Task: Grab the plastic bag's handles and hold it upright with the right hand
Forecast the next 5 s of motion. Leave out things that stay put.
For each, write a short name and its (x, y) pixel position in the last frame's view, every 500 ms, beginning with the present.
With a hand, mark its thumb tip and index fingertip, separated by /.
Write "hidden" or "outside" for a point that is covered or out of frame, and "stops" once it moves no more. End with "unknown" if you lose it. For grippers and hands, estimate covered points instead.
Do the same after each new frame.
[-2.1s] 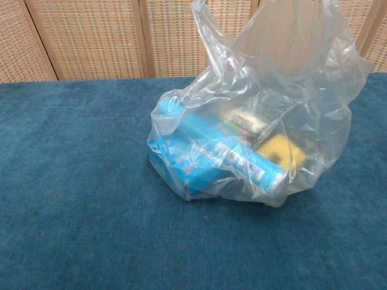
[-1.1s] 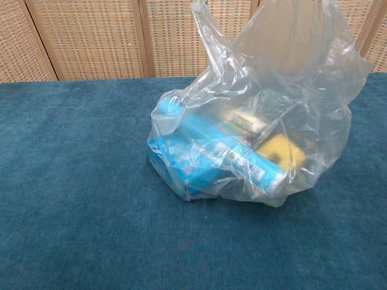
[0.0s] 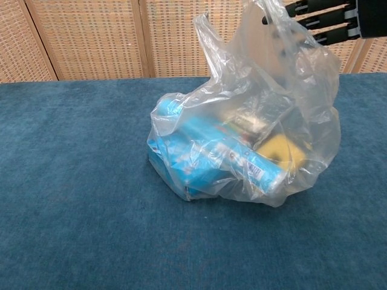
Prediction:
clear plastic bag with groceries: (248, 119) (247, 120) (245, 118) (243, 115) (245, 112) (242, 110) (245, 110) (247, 110) (248, 108) (248, 107) (250, 106)
left robot hand: outside outside outside outside outside outside outside outside (120, 59)/(142, 0) (171, 62)/(200, 8) (195, 56)/(209, 27)
right robot hand: (296, 0)/(257, 0) (293, 0)/(256, 3) (266, 0)/(223, 1) (250, 0)/(212, 0) (258, 0)/(231, 0) (265, 0)/(245, 0) (271, 0)/(252, 0) (282, 0)/(263, 0) (289, 0)/(270, 0) (295, 0)/(278, 0) (304, 0)/(287, 0)

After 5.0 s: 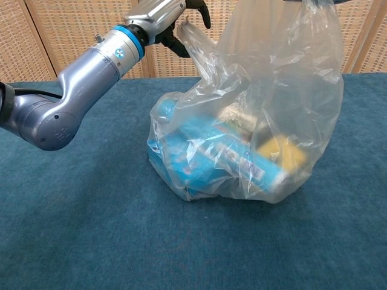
clear plastic bag with groceries: (250, 106) (252, 105) (249, 103) (246, 102) (244, 99) (248, 98) (252, 98) (248, 98) (241, 99) (237, 101) (235, 102)
left robot hand: (195, 56)/(209, 27) (183, 37)/(186, 28) (134, 51)/(138, 44) (99, 81)/(102, 73) (95, 64)/(99, 55) (145, 34)/(148, 31) (170, 7)/(160, 0) (166, 0)/(162, 0) outside outside outside
right robot hand: (304, 0)/(287, 0) (311, 0)/(295, 0) (314, 0)/(296, 0) (313, 0)/(295, 0) (318, 0)/(301, 0) (323, 0)/(306, 0) (325, 0)/(307, 0) (303, 0)/(283, 0) (269, 0)/(244, 0) (248, 0)/(220, 0) (233, 0)/(204, 0)

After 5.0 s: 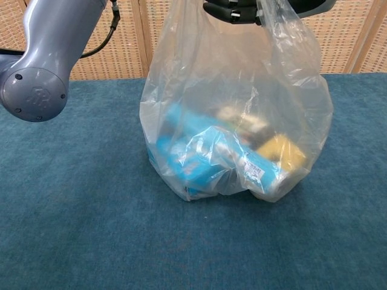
clear plastic bag with groceries: (235, 102) (233, 103) (230, 103) (229, 103) (227, 103) (228, 102) (230, 101) (229, 101) (226, 103) stops
right robot hand: (233, 0)/(204, 0) (223, 0)/(196, 0) (215, 0)/(186, 0) (210, 0)/(180, 0) (207, 0)/(175, 0) (213, 0)/(179, 0) (225, 0)/(189, 0) (227, 0)/(192, 0) (214, 0)/(178, 0) (201, 0)/(165, 0) (204, 0)/(169, 0)

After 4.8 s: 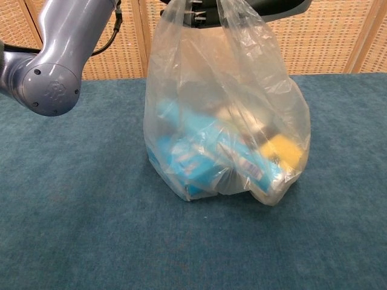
clear plastic bag with groceries: (225, 104) (228, 102) (230, 103) (231, 103) (234, 103) (232, 102) (233, 101) (232, 100) (233, 100) (236, 99) (235, 95)
right robot hand: (200, 0)/(162, 0) (211, 0)/(180, 0) (222, 0)/(195, 0) (225, 0)/(198, 1) (227, 0)/(204, 0) (229, 0)/(210, 0) outside outside outside outside outside

